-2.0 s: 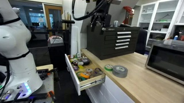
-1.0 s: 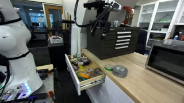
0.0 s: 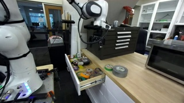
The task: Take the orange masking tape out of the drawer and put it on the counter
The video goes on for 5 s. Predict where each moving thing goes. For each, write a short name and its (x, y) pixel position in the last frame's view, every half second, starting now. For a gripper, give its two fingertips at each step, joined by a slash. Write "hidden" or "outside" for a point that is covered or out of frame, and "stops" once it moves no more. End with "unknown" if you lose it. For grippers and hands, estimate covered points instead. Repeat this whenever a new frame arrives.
gripper: (100, 50)/(92, 48) (97, 49)/(89, 48) (98, 50)/(90, 48) (99, 53)/(92, 51) (98, 56)/(91, 55) (93, 60)/(86, 58) (91, 63)/(86, 61) (91, 64)/(85, 62) (89, 65)/(84, 63) (87, 66)/(82, 63) (87, 68)/(82, 65)

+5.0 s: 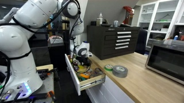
gripper: (87, 68)/(82, 65) (88, 69)/(82, 67) (88, 70)/(83, 67) (88, 72)/(82, 69) (87, 72)/(84, 70) (87, 71)/(86, 70) (86, 68)/(85, 68) (84, 63)/(83, 63) (84, 63)/(82, 62) (86, 66)/(81, 64) (87, 68)/(81, 66)

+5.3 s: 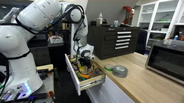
gripper: (88, 70)/(82, 67) (88, 71)/(83, 69) (87, 71)/(84, 70) (86, 70)/(85, 69) (87, 68)/(85, 67) (85, 64)/(85, 63) (87, 68)/(83, 67) (88, 69)/(81, 67) (88, 69)/(81, 68) (88, 70)/(82, 69) (89, 71)/(83, 70)

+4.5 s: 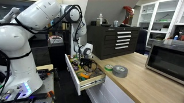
gripper: (88, 70)/(82, 69) (89, 71)/(83, 70) (90, 72)/(84, 71) (88, 73)/(86, 72) (88, 72)/(87, 72) (88, 71)/(86, 71) (88, 68)/(86, 68) (87, 66)/(87, 66) (86, 66)/(84, 65) (86, 66)/(81, 64) (85, 68)/(79, 65)

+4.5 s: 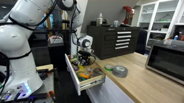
orange masking tape: (85, 75) (85, 75) (85, 75) (85, 75) (85, 75) (84, 75) (83, 75) (83, 75) (85, 74) (87, 71) (90, 66)
gripper: (86, 66)/(81, 64) (85, 68)/(79, 65) (86, 72)/(79, 69) (86, 74)/(79, 71) (85, 75)/(79, 71) (83, 75)/(78, 72) (81, 74)/(79, 73) (81, 74)/(80, 73) (82, 72)/(81, 71) (84, 70)/(83, 69) (87, 65)/(86, 64)

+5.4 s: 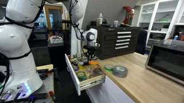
orange masking tape: (93, 62) (98, 62) (103, 62) (105, 63) stops
gripper: (91, 61)/(89, 61) (96, 62)/(94, 62) (100, 61)/(98, 61) (102, 62)/(101, 62) (104, 62)/(101, 62) (106, 62)/(100, 61) (106, 62)/(99, 60) (106, 62)/(99, 60) (106, 61)/(99, 60) (109, 54)/(101, 53) (107, 52)/(100, 52)

